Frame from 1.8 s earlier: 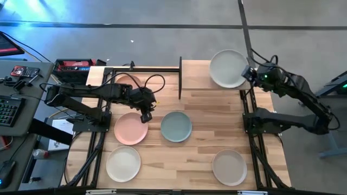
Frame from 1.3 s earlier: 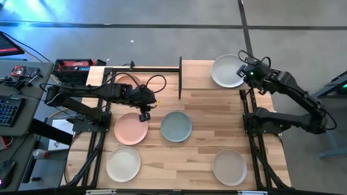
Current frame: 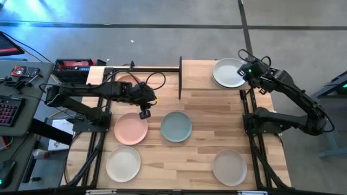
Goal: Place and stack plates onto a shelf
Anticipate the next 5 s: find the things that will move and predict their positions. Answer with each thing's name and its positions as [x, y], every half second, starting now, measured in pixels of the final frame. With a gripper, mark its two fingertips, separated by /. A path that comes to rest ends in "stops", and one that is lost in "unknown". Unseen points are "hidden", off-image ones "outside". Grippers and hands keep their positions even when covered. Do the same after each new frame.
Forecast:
pink plate: [131, 128] [131, 128] [131, 128] [131, 128] [131, 128] [131, 127] [131, 125] [137, 121] [152, 115] [164, 108] [173, 106]
robot's left gripper: [153, 101]/[153, 104] [150, 101]/[151, 105] [142, 109]/[145, 111] [143, 121]/[146, 123] [147, 128]/[150, 129] [146, 129]/[149, 131] [146, 131]/[147, 132] [146, 133]/[146, 133] [152, 128]/[152, 129] [155, 121]/[155, 121] [160, 117]/[160, 117]
robot's right gripper: [246, 77]/[248, 79] [236, 78]/[239, 80] [223, 78]/[225, 79] [220, 80]/[222, 81] [219, 83]/[221, 83] [219, 86]/[221, 85] [219, 86]/[221, 86] [219, 86]/[221, 86] [219, 87]/[220, 86] [213, 94]/[216, 94] [200, 99]/[202, 99]

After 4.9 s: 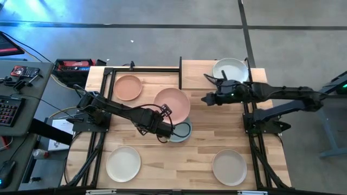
pink plate: [172, 106] [179, 106] [183, 107] [184, 107] [184, 107] [191, 107] [209, 93] [227, 76] [231, 69] stops
robot's left gripper: [158, 117]/[158, 117] [165, 116]/[164, 116] [169, 117]/[169, 117] [170, 117]/[170, 117] [171, 113]/[170, 116] [164, 113]/[162, 117] [157, 105]/[156, 109] [157, 95]/[157, 99] [156, 90]/[156, 94] stops
robot's right gripper: [201, 99]/[204, 98] [197, 102]/[200, 101] [197, 102]/[199, 102] [197, 102]/[197, 102] [198, 103]/[198, 103] [206, 103]/[206, 103] [225, 92]/[225, 92] [246, 79]/[246, 79] [245, 75]/[245, 75] stops

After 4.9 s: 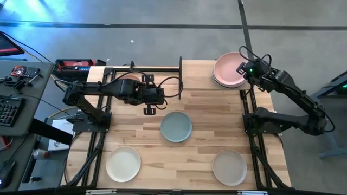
robot's right gripper: [246, 74]/[246, 74] [246, 74]/[246, 74] [246, 74]/[246, 74] [245, 75]/[245, 75] [244, 75]/[244, 75] [246, 76]/[246, 76] [246, 75]/[246, 75] [246, 74]/[246, 74] [243, 73]/[247, 76] [245, 76]/[249, 78] [235, 87]/[238, 87]

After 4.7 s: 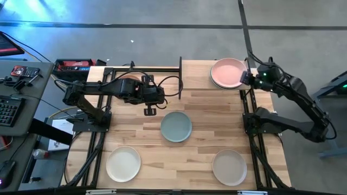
taupe plate: [229, 167] [229, 167] [229, 167] [229, 167] [229, 167] [229, 167] [229, 167] [227, 169] [225, 171] [216, 168] [203, 149]
robot's right gripper: [242, 78]/[246, 80] [232, 95]/[234, 94] [231, 109]/[233, 108] [231, 130]/[231, 127] [227, 144]/[227, 140] [222, 149]/[222, 145] [217, 154]/[216, 150] [218, 155]/[216, 150] [218, 154]/[218, 153] [218, 153]/[218, 153] [212, 138]/[212, 138]

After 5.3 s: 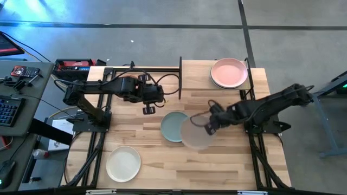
taupe plate: [197, 132] [197, 105] [196, 78] [197, 79] [199, 87] [202, 87] [205, 84] [201, 75] [199, 72] stops
robot's left gripper: [153, 91]/[154, 95] [154, 84]/[155, 88] [152, 80]/[154, 84] stops
robot's right gripper: [211, 123]/[211, 123] [212, 93]/[212, 93] [211, 73]/[211, 73] [212, 79]/[212, 79] [214, 86]/[214, 86] [218, 86]/[218, 86] [221, 83]/[221, 83] [215, 77]/[215, 77] [213, 73]/[213, 73] stops

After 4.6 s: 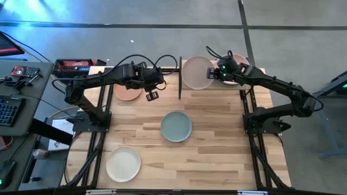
robot's left gripper: [152, 79]/[153, 83] [152, 79]/[153, 83] [152, 79]/[153, 83] [153, 79]/[154, 82] [154, 78]/[155, 82] [154, 78]/[156, 82] [155, 78]/[156, 81] [155, 78]/[156, 81] [155, 78]/[156, 81] [151, 86]/[152, 89] [147, 92]/[148, 95]
robot's right gripper: [213, 73]/[213, 73] [214, 72]/[214, 72] [211, 70]/[213, 71] [211, 76]/[212, 77] [215, 78]/[216, 78] [213, 76]/[214, 76] [204, 82]/[205, 82] [207, 81]/[208, 81] [207, 78]/[209, 78] [196, 85]/[197, 85] [190, 117]/[190, 116]

